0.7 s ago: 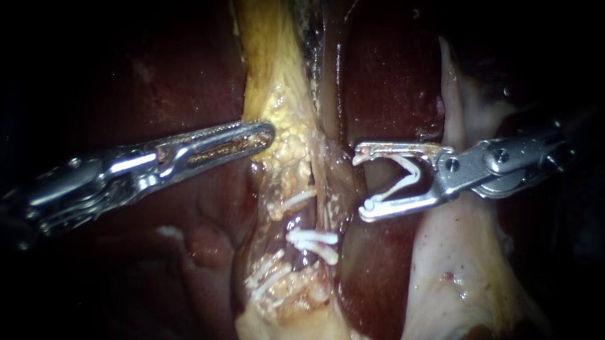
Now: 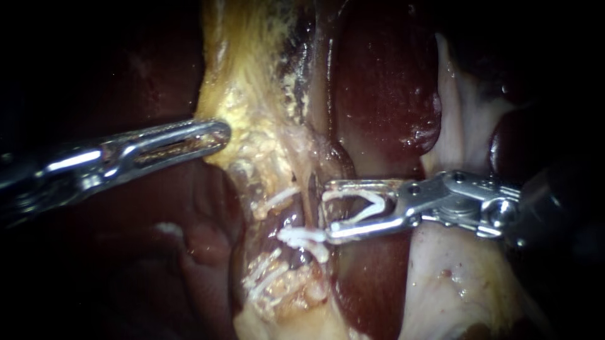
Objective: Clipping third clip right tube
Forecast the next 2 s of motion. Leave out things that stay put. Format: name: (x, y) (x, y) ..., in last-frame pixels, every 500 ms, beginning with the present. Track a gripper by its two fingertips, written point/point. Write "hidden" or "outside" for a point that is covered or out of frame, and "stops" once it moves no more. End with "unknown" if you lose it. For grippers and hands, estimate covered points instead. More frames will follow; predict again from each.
white surgical clip: (355, 208) (315, 208) (294, 214) (288, 213) (288, 183)
yellowish gallbladder: (259, 91) (250, 89) (245, 89) stops
left gripper: (228, 127)/(229, 136) (209, 121)/(210, 131) (200, 117)/(201, 126) stops
right gripper: (323, 187)/(326, 235) (288, 190)/(288, 231) (266, 200)/(270, 235) (255, 204)/(263, 234) (253, 176)/(258, 198)

